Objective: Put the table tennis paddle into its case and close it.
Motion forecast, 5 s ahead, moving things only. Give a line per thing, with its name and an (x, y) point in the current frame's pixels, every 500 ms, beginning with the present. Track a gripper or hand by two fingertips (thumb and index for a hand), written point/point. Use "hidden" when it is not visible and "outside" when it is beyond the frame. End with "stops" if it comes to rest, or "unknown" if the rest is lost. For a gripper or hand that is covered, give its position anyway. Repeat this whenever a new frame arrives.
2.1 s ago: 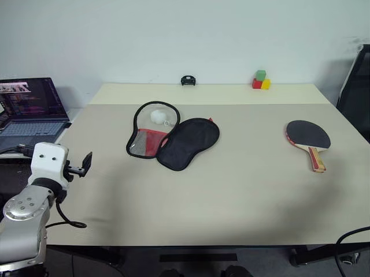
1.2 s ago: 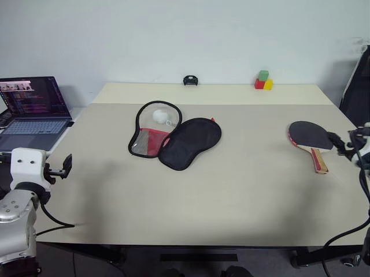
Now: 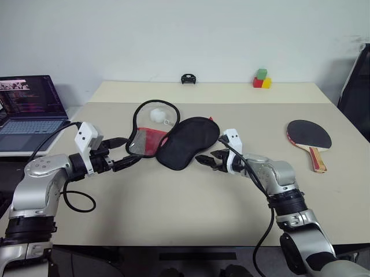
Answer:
red and black paddle case: (172, 137) (169, 136) (168, 136) (174, 139) (193, 146) (208, 148) (217, 146) stops
white plush zipper charm: (158, 117) (156, 116) (153, 115) (156, 117) (168, 122) (180, 126) (186, 126) stops
left gripper: (143, 156)/(129, 140) (145, 155)/(132, 138) (147, 156)/(134, 140) (156, 163)/(145, 145) (171, 170)/(163, 149) (177, 171)/(170, 149) (181, 171)/(173, 150) (186, 169)/(177, 148) (191, 165)/(183, 144) (199, 161)/(191, 139) (204, 160)/(196, 138)
right gripper: (195, 157)/(210, 152) (180, 160)/(192, 155) (175, 161)/(181, 158) (191, 165)/(193, 163) (220, 169)/(222, 167) (242, 168)/(243, 166) (253, 164)/(254, 162) (254, 163)/(256, 161) (267, 155)/(273, 152) (294, 141)/(313, 133) (297, 152)/(316, 145)

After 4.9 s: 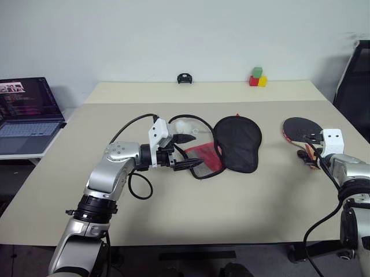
table tennis paddle: (306, 139) (307, 150) (307, 163) (305, 176) (300, 180) (297, 179) (297, 170) (293, 137) (247, 134) (239, 136) (239, 137)
left gripper: (204, 160)/(196, 138) (206, 163)/(198, 140) (208, 165)/(201, 142) (210, 168)/(205, 144) (211, 169)/(205, 145) (209, 169)/(203, 146) (205, 169)/(199, 147) (200, 169)/(192, 147) (198, 168)/(190, 146) stops
right gripper: (298, 152)/(316, 145) (302, 165)/(319, 159) (309, 182)/(322, 176) (313, 199)/(324, 194) (299, 200)/(319, 193) (300, 199)/(316, 193) (302, 189)/(315, 185) (296, 156)/(309, 152) (250, 151)/(261, 147) (238, 151)/(249, 147) (237, 152)/(249, 148)

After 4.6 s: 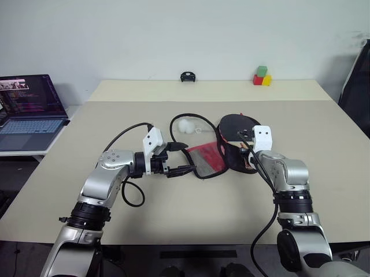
red and black paddle case: (218, 146) (218, 146) (218, 146) (218, 146) (218, 146) (218, 146) (223, 145) (235, 144) (240, 144) stops
left gripper: (197, 167)/(188, 146) (197, 167)/(188, 146) (197, 167)/(188, 146) (192, 160)/(180, 142) (183, 158)/(169, 142) (181, 156)/(167, 145) (198, 150)/(183, 140) (232, 140)/(217, 128) (234, 135)/(220, 121) (197, 144)/(188, 126) (188, 150)/(178, 130)
right gripper: (238, 151)/(249, 148) (237, 152)/(249, 148) (233, 152)/(249, 147) (231, 149)/(253, 140) (240, 144)/(256, 131) (243, 141)/(257, 127) (247, 140)/(261, 126) (258, 137)/(273, 125) (262, 137)/(279, 127) (255, 142)/(274, 138) (244, 148)/(262, 144)

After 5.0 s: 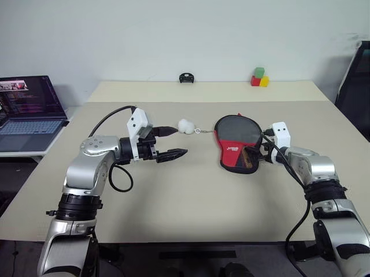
red and black paddle case: (240, 144) (240, 144) (240, 144) (236, 143) (233, 143) (230, 143) (221, 152) (213, 162) (213, 175) (213, 186) (214, 193)
table tennis paddle: (240, 138) (240, 138) (240, 138) (236, 137) (234, 137) (231, 137) (223, 146) (214, 155) (214, 167) (214, 177) (215, 184)
white plush zipper charm: (187, 126) (187, 126) (187, 126) (184, 127) (182, 127) (179, 128) (180, 128) (181, 128) (184, 134) (185, 141) (186, 145)
left gripper: (188, 150)/(178, 130) (187, 150)/(178, 130) (187, 150)/(177, 129) (186, 149)/(177, 129) (186, 149)/(177, 129) (186, 149)/(177, 129) (178, 167)/(171, 146) (170, 185)/(165, 163) (171, 198)/(167, 174) (172, 206)/(169, 181) (174, 211)/(171, 186)
right gripper: (244, 148)/(262, 144) (245, 149)/(264, 146) (247, 150)/(266, 148) (244, 150)/(264, 148) (240, 149)/(257, 147) (237, 148)/(250, 146) (229, 159)/(238, 156) (220, 169)/(225, 166) (220, 182)/(225, 179) (221, 194)/(225, 191) (221, 201)/(225, 198)

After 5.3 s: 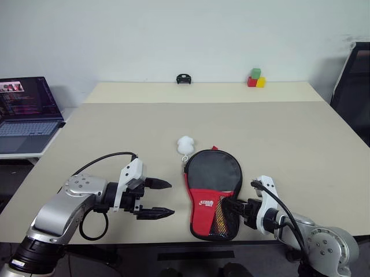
left gripper: (175, 212)/(172, 186) (177, 210)/(173, 185) (176, 193)/(169, 172) (181, 174)/(171, 157) (186, 155)/(173, 142) (191, 142)/(176, 133) (196, 152)/(182, 143) (196, 150)/(190, 147) (197, 150)/(192, 147) (203, 149)/(198, 146) (209, 148)/(205, 145)
right gripper: (221, 203)/(225, 199) (235, 192)/(243, 189) (219, 167)/(234, 155) (212, 171)/(227, 158) (205, 176)/(220, 162) (200, 179)/(214, 165) (198, 178)/(212, 165) (201, 178)/(215, 164) (205, 180)/(220, 166) (201, 183)/(216, 169) (198, 186)/(213, 172)

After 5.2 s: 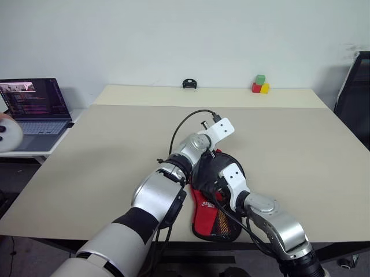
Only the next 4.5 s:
white game controller: (7, 135) (14, 170) (2, 158) hidden hidden hidden hidden hidden hidden hidden
left gripper: (212, 148)/(208, 145) (225, 154)/(220, 149) (222, 152)/(210, 140) (201, 135)/(185, 125) (203, 152)/(193, 138) (212, 164)/(204, 148) (221, 175)/(213, 157) (229, 184)/(221, 164) stops
right gripper: (196, 188)/(212, 173) (197, 190)/(211, 175) (196, 190)/(210, 175) (200, 191)/(214, 176) (213, 194)/(227, 180) (223, 181)/(239, 168) (233, 166)/(249, 155) (237, 148)/(254, 140) (226, 140)/(241, 135) (223, 145)/(236, 140)
human hand: (1, 120)/(14, 120) (15, 156)/(43, 163) (1, 145)/(17, 152) outside outside outside outside outside outside outside

